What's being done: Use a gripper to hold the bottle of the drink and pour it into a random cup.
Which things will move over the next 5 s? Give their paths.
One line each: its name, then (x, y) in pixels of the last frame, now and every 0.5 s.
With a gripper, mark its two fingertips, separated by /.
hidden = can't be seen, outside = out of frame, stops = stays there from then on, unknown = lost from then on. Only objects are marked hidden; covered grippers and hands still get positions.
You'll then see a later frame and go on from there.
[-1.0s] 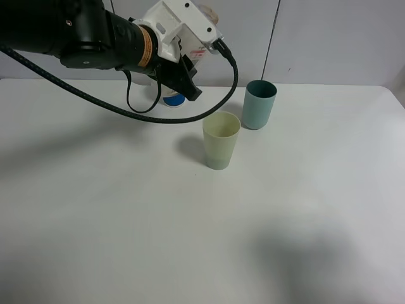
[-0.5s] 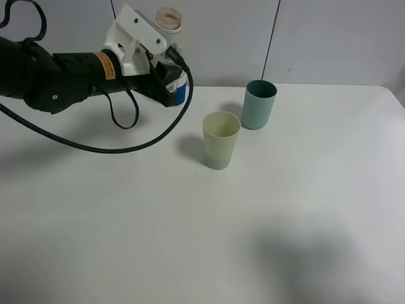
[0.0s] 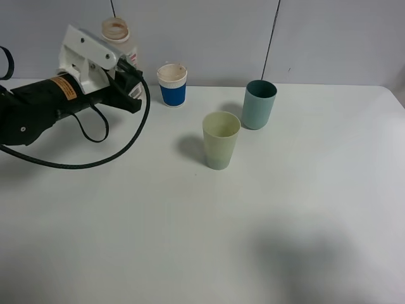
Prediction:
clear plastic drink bottle: (123, 66) (112, 91) (117, 107) (118, 114) (119, 119) stops
black robot gripper: (142, 74)/(111, 72) (131, 99)/(102, 97) (134, 115)/(106, 111) (135, 122)/(108, 117) (137, 126)/(109, 122) (140, 124)/(108, 123) (143, 121)/(103, 121) (141, 115)/(100, 116) (135, 89)/(95, 90) (121, 62)/(81, 64) (101, 18)/(56, 21)

